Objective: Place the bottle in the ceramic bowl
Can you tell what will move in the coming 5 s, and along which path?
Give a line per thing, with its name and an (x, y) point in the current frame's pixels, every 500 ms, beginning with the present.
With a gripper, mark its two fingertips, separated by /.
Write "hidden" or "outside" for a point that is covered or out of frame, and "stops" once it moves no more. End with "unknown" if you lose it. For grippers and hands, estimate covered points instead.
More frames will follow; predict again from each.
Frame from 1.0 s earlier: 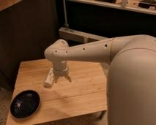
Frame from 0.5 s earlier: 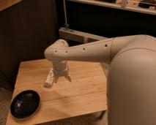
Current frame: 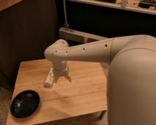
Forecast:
robot's right gripper: (55, 81)/(70, 79) (55, 81)/(70, 79) (55, 81)/(70, 79) (55, 81)/(70, 79) (51, 74)/(66, 73) (51, 67)/(64, 69) (48, 66)/(60, 69) (46, 67)/(58, 69) (47, 71)/(58, 73) (45, 72)/(57, 73) (44, 74)/(55, 75)

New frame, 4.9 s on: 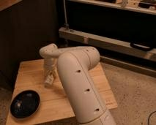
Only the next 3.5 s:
clear plastic bottle: (50, 78) (50, 78) (40, 84) (31, 91) (21, 98) (18, 99) (25, 91) (27, 95)
robot's right gripper: (44, 74)/(56, 75) (47, 76)/(51, 76) (45, 72)/(46, 72) (34, 80)/(35, 80) (21, 95)/(22, 94) (13, 101)/(21, 94) (15, 96)/(29, 84) (15, 97)/(29, 84)

